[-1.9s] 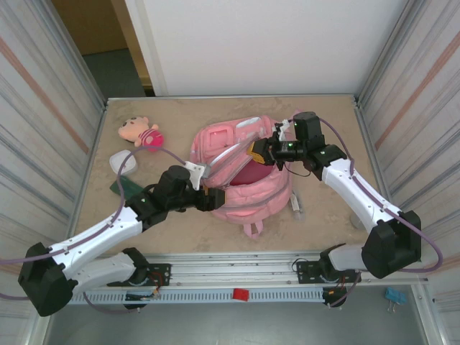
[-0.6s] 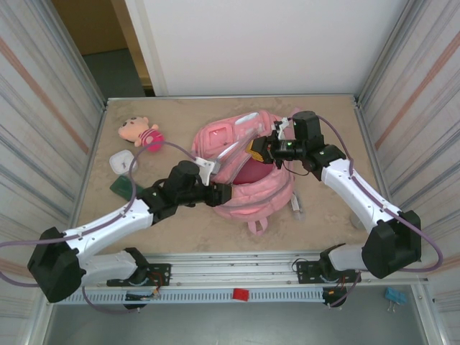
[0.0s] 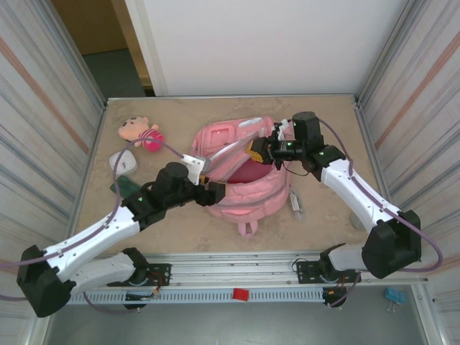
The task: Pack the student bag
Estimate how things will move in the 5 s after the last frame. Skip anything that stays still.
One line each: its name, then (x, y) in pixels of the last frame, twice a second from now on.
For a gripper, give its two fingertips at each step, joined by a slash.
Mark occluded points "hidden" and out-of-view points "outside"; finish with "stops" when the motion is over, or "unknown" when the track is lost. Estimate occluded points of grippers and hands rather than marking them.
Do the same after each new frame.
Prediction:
pink backpack: (241, 170) (241, 173) (241, 175) (240, 178) (231, 175) (230, 175) (228, 174) (227, 174) (226, 175) (230, 176) (232, 180)
robot's left gripper: (207, 176)/(224, 182) (201, 164)/(217, 179) (218, 167)/(218, 167) (218, 169)/(219, 170) (208, 153)/(219, 160) (201, 193)/(215, 194) (207, 189)/(222, 189) (215, 187)/(223, 187) (218, 191)/(218, 191) (198, 191)/(198, 191) (185, 178)/(185, 178)
robot's right gripper: (246, 151)/(247, 152) (248, 155)/(249, 157) (248, 154)/(253, 162) (238, 160)/(244, 169) (234, 164)/(235, 165) (232, 161)/(233, 163) (228, 162)/(229, 163) (227, 161)/(228, 163) (227, 164)/(228, 165) (237, 156)/(238, 157) (240, 148)/(241, 150)

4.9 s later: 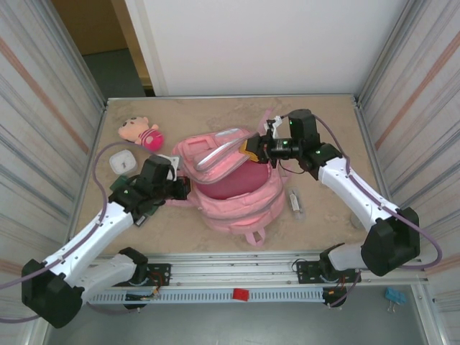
pink backpack: (232, 180) (233, 181) (222, 164) (221, 160) stops
dark green notebook: (136, 196) (136, 196) (136, 196) (136, 196) (136, 196) (136, 196) (138, 194) (147, 186) (166, 188) (176, 189) (180, 187)
robot's left gripper: (187, 181)/(187, 181) (174, 170)/(184, 170) (164, 163)/(180, 160) (138, 189)/(158, 172) (119, 200)/(137, 180) (120, 197)/(137, 179) (123, 198)/(135, 184) (127, 187)/(136, 172) (156, 190)/(162, 173) (165, 191)/(168, 173) (167, 189)/(169, 170)
robot's right gripper: (240, 150)/(241, 151) (241, 143)/(241, 144) (228, 141)/(230, 143) (233, 160)/(248, 170) (240, 177)/(258, 184) (232, 178)/(249, 185) (233, 173)/(248, 181) (237, 173)/(251, 180) (213, 193)/(223, 191) (194, 202)/(203, 198) (193, 195)/(197, 193)

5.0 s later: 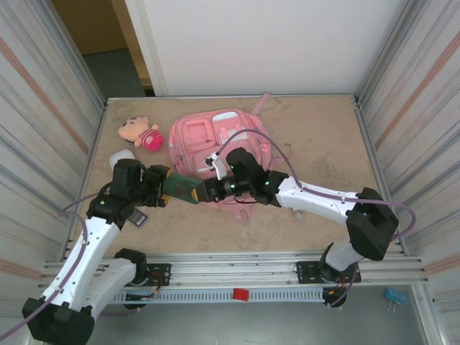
dark green notebook: (180, 187) (227, 159) (290, 147) (289, 154) (298, 162) (279, 167) (244, 171) (211, 166) (211, 171) (211, 171) (207, 173)
robot's left gripper: (167, 189)/(169, 170) (173, 174)/(188, 157) (212, 156)/(229, 169) (224, 155)/(237, 174) (226, 162)/(227, 164) (221, 140)/(222, 141) (225, 136)/(226, 136) (225, 131)/(226, 131) (220, 126)/(221, 126) (217, 129)/(218, 129) (218, 138)/(219, 138)
robot's right gripper: (193, 195)/(197, 193) (242, 170)/(245, 171) (299, 160)/(302, 164) (298, 166)/(300, 170) (307, 170)/(308, 174) (290, 184)/(291, 188) (256, 184)/(258, 189) (216, 167)/(218, 171) (217, 174)/(223, 185) (262, 163)/(275, 174) (287, 195)/(304, 202)

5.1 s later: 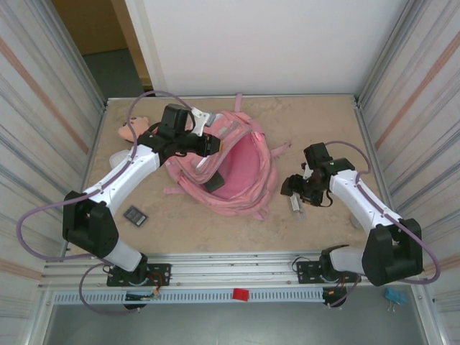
small black card box: (135, 216) (135, 216) (135, 216) (135, 216) (137, 212) (160, 193) (179, 183) (188, 178) (195, 178) (275, 149) (273, 160)
robot's left gripper: (217, 140)/(220, 141) (171, 167)/(190, 160) (131, 224)/(145, 204) (129, 226)/(142, 211) (134, 218)/(142, 207) (159, 196)/(164, 183) (180, 187)/(184, 174) (190, 181)/(193, 168) (196, 185)/(202, 167) (211, 166)/(232, 168) (230, 164)/(246, 180)
robot's right gripper: (285, 194)/(302, 201) (273, 184)/(289, 190) (252, 185)/(268, 190) (246, 184)/(262, 189) (243, 181)/(258, 186) (221, 178)/(233, 179) (203, 191)/(213, 190) (192, 192)/(200, 190) (202, 183)/(204, 183) (275, 160)/(276, 160) (288, 172)/(290, 173)

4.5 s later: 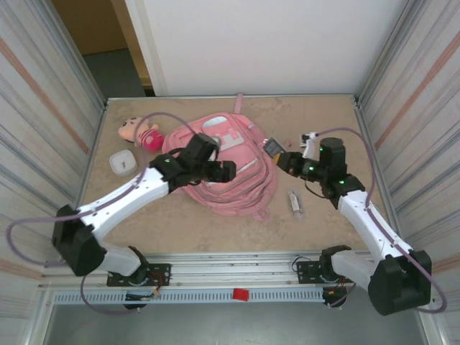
dark green notebook: hidden hidden (207, 175) (208, 176) (214, 180) (215, 179) (217, 179) stops
small black card box: (275, 149) (273, 160) (270, 170) (251, 170) (236, 165) (234, 164) hidden hidden hidden hidden hidden
robot's left gripper: (210, 166)/(231, 167) (229, 164)/(247, 180) (238, 160)/(239, 161) (233, 144)/(234, 144) (235, 143)/(236, 143) (237, 145)/(238, 145) (237, 151)/(238, 150) (211, 154)/(225, 150) (185, 193)/(198, 190) (197, 183)/(203, 183) (202, 186)/(202, 186)
robot's right gripper: (274, 159)/(275, 160) (288, 172)/(290, 173) (286, 181)/(287, 183) (249, 176)/(250, 177) (239, 162)/(244, 172) (249, 167)/(256, 175) (224, 184)/(231, 186) (239, 170)/(240, 170) (238, 166)/(239, 166) (238, 165)/(238, 166) (233, 162)/(234, 163)

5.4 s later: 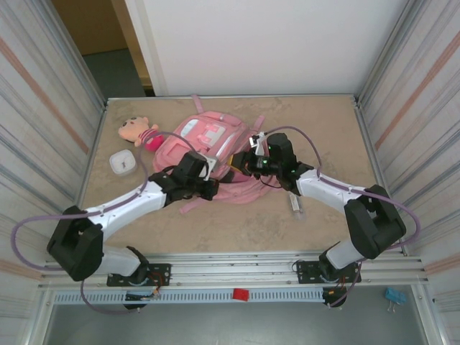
robot's left gripper: (217, 185)/(217, 185) (225, 189)/(225, 189) (225, 189)/(226, 190) (238, 190)/(238, 190) (224, 168)/(240, 182) (217, 173)/(225, 191) (223, 179)/(225, 182) stops
robot's right gripper: (227, 163)/(228, 163) (251, 158)/(258, 168) (250, 163)/(255, 170) (242, 164)/(242, 165) (243, 166)/(244, 167) (244, 169)/(244, 169) (241, 177)/(249, 180) (241, 193)/(249, 192) (241, 188)/(242, 188) (247, 186)/(248, 186) (244, 189)/(248, 188)

